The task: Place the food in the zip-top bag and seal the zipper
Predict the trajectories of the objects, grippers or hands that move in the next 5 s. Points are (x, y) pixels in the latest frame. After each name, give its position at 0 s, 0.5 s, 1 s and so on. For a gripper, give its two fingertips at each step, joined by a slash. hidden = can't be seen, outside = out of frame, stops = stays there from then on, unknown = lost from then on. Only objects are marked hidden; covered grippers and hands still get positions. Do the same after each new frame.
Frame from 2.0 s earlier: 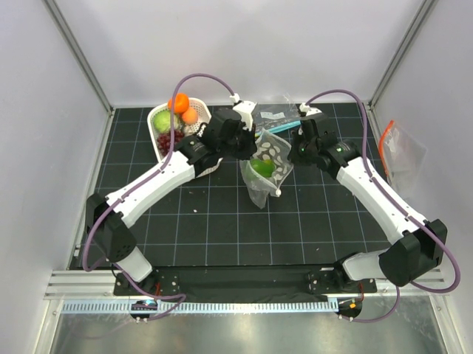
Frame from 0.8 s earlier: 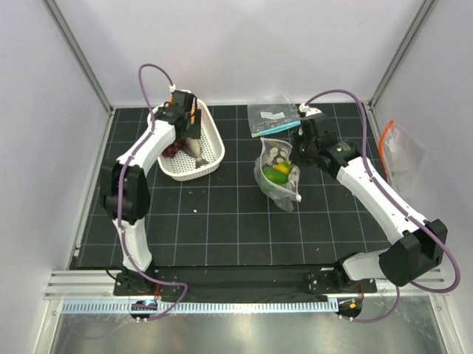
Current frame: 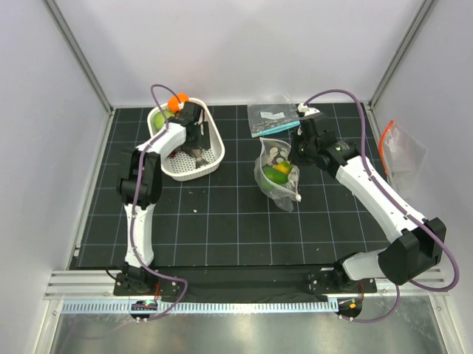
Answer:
grey toy fish: (192, 147) (193, 145) (198, 137) (219, 150) (240, 168) (263, 180) (271, 171) (275, 175) (276, 174) (277, 172) (269, 178)
peach: hidden (194, 114) (196, 116) (197, 120) (199, 126) (200, 131) (200, 132) (200, 132) (200, 132) (200, 133) hidden
orange: (178, 103) (180, 103) (184, 105) (187, 110) (189, 115) (191, 119) stops
yellow-green mango: (282, 170) (282, 170) (282, 170) (282, 169) (282, 168) (282, 167) (288, 169) (288, 171) (288, 172) (287, 173) (275, 179)
green avocado: (274, 176) (274, 176) (274, 176) (275, 175) (275, 175) (276, 175) (282, 176) (284, 181) (283, 183) (282, 183) (268, 193)
robot's left gripper: (186, 151)/(205, 149) (192, 148)/(198, 147) (196, 146)/(201, 145) (224, 154)/(229, 155) (244, 182)/(248, 183) (260, 190)/(264, 190) (273, 179)/(278, 177) (263, 173)/(285, 163) (239, 171)/(264, 168) (254, 180)/(255, 180) (266, 144)/(266, 144)

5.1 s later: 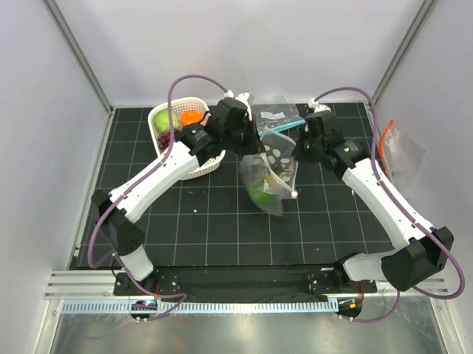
clear zip-top bag with white dots: (269, 170) (273, 174) (273, 177) (273, 176) (274, 176) (274, 176) (274, 176) (276, 175) (278, 175) (281, 174) (282, 173)
peach: hidden hidden hidden hidden (199, 133) (197, 136) (202, 132) (228, 136) (261, 152) (275, 169) (281, 182)
yellow-green mango: (270, 182) (274, 176) (271, 176) (271, 175) (273, 175) (273, 174) (274, 173) (276, 172) (279, 170) (284, 169) (285, 167)
green avocado: (262, 197) (271, 199) (272, 205) (272, 204) (274, 203) (276, 202) (276, 201) (279, 198) (283, 192) (287, 189) (290, 193)
robot's left gripper: (264, 149)/(264, 149) (258, 157)/(258, 157) (240, 157)/(261, 157) (185, 132)/(211, 125) (176, 126)/(199, 118) (188, 138)/(207, 132) (192, 139)/(208, 132) (232, 134)/(250, 131) (256, 143)/(275, 143) (267, 161)/(289, 164) (255, 150)/(282, 154)

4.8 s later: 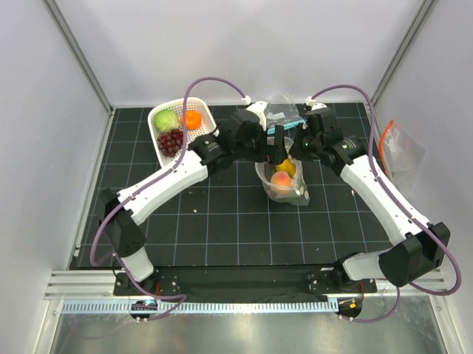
clear zip-top bag with white dots: (282, 173) (283, 173) (276, 168) (265, 163) (265, 161) (266, 161) (266, 161) (266, 161) (273, 161) (262, 164) (262, 165)
peach: (281, 181) (281, 182) (274, 176) (262, 172) (263, 172) (264, 172) (264, 171) (265, 170) (274, 171) (261, 163) (261, 164)
yellow-green mango: (285, 167) (285, 165) (279, 162) (274, 157) (268, 155) (267, 155) (266, 155) (268, 156) (276, 156) (259, 157) (260, 158)
green avocado: (290, 192) (292, 194) (285, 190) (277, 187) (275, 186) (274, 186) (273, 186) (274, 185) (286, 186) (266, 188) (266, 189)
robot's left gripper: (261, 151)/(286, 155) (249, 147)/(275, 152) (259, 136)/(259, 136) (249, 131)/(249, 131) stops
robot's right gripper: (292, 152)/(292, 152) (294, 153)/(294, 153) (286, 155)/(304, 156) (276, 182)/(293, 179) (263, 175)/(278, 172) (277, 173)/(284, 172) (275, 164)/(289, 163) (282, 171)/(287, 170) (291, 157)/(292, 157) (284, 164)/(295, 162) (277, 154)/(293, 151)

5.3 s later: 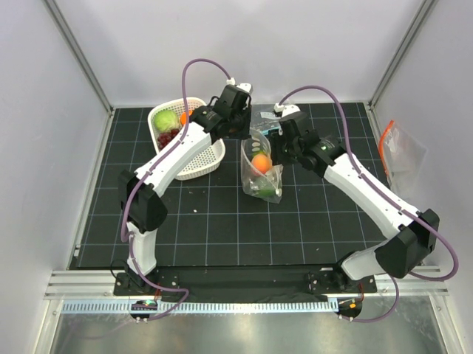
clear zip-top bag with white dots: (262, 166) (262, 166) (264, 168) (270, 173) (276, 179) (272, 180) stops
peach: (261, 164) (260, 165) (263, 166) (270, 171) (277, 178) (273, 178) stops
orange: (191, 119) (191, 119) (191, 119) (191, 119) hidden (191, 120) (191, 121) (191, 122) (188, 125) (201, 133) hidden
white perforated basket: (186, 139) (186, 139) (186, 139) (186, 139) (186, 139) (186, 139) (186, 139) (184, 144) (183, 147) (196, 156) (200, 159)
bunch of red grapes: (171, 142) (171, 142) (171, 142) (171, 142) (171, 142) (172, 142) (173, 142) (170, 148) (167, 151) (192, 168) (204, 175)
yellow-green mango: (261, 159) (261, 159) (263, 160) (269, 164) (274, 169) stops
green avocado: (266, 190) (267, 190) (269, 192) (278, 194) (289, 197) (285, 199) stops
robot's left gripper: (248, 135)/(248, 135) (247, 134)/(248, 134) (247, 134)/(248, 134) (224, 132)/(250, 134) (180, 117)/(207, 115) (175, 120)/(199, 119) (181, 128)/(202, 128) (171, 133)/(194, 132) (160, 138)/(182, 132) (189, 163)/(211, 158) (198, 143)/(224, 140)
robot's right gripper: (272, 157)/(284, 154) (269, 161)/(283, 157) (279, 158)/(283, 157) (290, 160)/(290, 160) (290, 162)/(290, 162) (285, 165)/(285, 165) stops

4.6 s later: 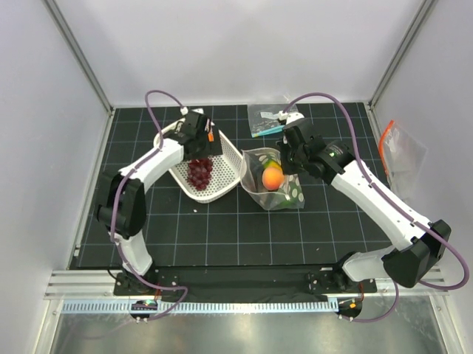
clear zip-top bag with white dots: (271, 179) (271, 180) (270, 180) (270, 178) (261, 169) (258, 166) (257, 166) (262, 180) (263, 200) (266, 206) (267, 208)
peach: (273, 178) (272, 178) (271, 178) (272, 175) (263, 166) (260, 164) (260, 165) (265, 182) (266, 204) (267, 209) (269, 210)
yellow-green mango: (272, 168) (272, 169) (271, 169) (272, 167) (264, 160) (261, 159) (261, 159) (262, 176) (256, 199) (260, 204) (263, 205)
green avocado: (284, 199) (284, 199) (284, 199) (280, 199) (270, 190) (267, 188) (266, 188) (276, 203) (279, 222) (281, 227) (285, 227)
robot's left gripper: (195, 157)/(218, 152) (203, 146)/(230, 145) (221, 154)/(247, 155) (254, 158)/(254, 158) (237, 145)/(237, 145) (234, 147)/(234, 147) (235, 146)/(235, 146) (235, 157)/(236, 157) (207, 172)/(234, 179) (234, 163)/(251, 188) (281, 175)/(278, 203)
robot's right gripper: (283, 166)/(283, 166) (283, 165)/(283, 165) (281, 165)/(281, 165) (271, 174)/(289, 170) (266, 196)/(279, 188) (269, 190)/(284, 183) (268, 187)/(271, 185) (281, 182)/(284, 181) (292, 210)/(294, 209) stops

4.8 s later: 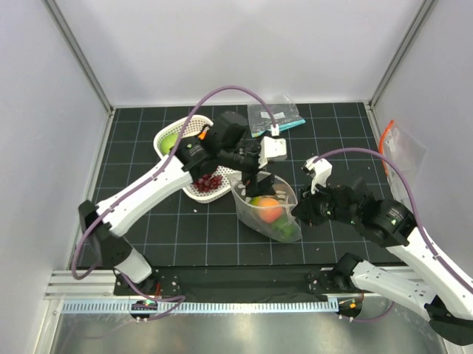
clear zip-top bag with white dots: (266, 206) (268, 212) (267, 211) (261, 206) (254, 202) (256, 205) (257, 208) (257, 211) (254, 211) (258, 214) (260, 211)
peach: (269, 210) (270, 210) (267, 206) (259, 199) (250, 193) (252, 196) (254, 200) (252, 204) (245, 203) stops
green avocado: (284, 227) (287, 227) (281, 227) (274, 220) (269, 213) (271, 216) (272, 221) (271, 226) (271, 228) (273, 231) (282, 228)
robot's left gripper: (275, 166)/(276, 195) (280, 194)/(274, 216) (280, 204)/(280, 204) (265, 190)/(265, 190) (256, 181)/(256, 182) (257, 184)/(257, 184) (255, 173)/(259, 194) (261, 173)/(262, 200) (268, 181)/(266, 199) (268, 189)/(267, 193) (268, 188)/(268, 188)
robot's right gripper: (292, 211)/(295, 210) (293, 211)/(295, 209) (287, 213)/(294, 208) (279, 205)/(293, 195) (274, 192)/(283, 183) (272, 189)/(280, 181) (274, 188)/(274, 188) (268, 197)/(268, 197) (266, 199)/(266, 199) (269, 198)/(269, 198) (278, 191)/(278, 191)

